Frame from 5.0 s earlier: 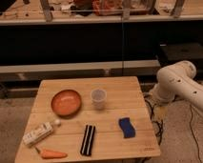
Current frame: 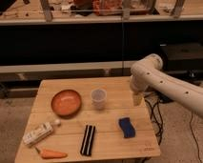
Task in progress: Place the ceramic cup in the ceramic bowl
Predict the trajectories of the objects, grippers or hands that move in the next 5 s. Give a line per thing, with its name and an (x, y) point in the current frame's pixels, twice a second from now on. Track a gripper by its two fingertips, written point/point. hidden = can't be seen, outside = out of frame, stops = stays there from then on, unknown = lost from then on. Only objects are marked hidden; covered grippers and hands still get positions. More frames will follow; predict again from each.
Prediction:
robot gripper: (137, 106)/(131, 89) (135, 106)/(128, 89) (133, 106)/(125, 90) (132, 106)/(123, 90) (130, 106)/(120, 90) (128, 106)/(117, 90) (126, 106)/(114, 90) (125, 106)/(111, 90) (123, 106)/(108, 90) (121, 106)/(106, 90) (120, 106)/(103, 90)

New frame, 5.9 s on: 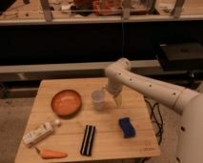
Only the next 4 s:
robot gripper: (119, 107)/(102, 91) (118, 107)/(101, 92) (118, 107)/(101, 93) (117, 107)/(100, 93) (117, 107)/(99, 94) (116, 107)/(99, 95) (115, 107)/(98, 96) (115, 107)/(97, 97) (114, 107)/(97, 98)

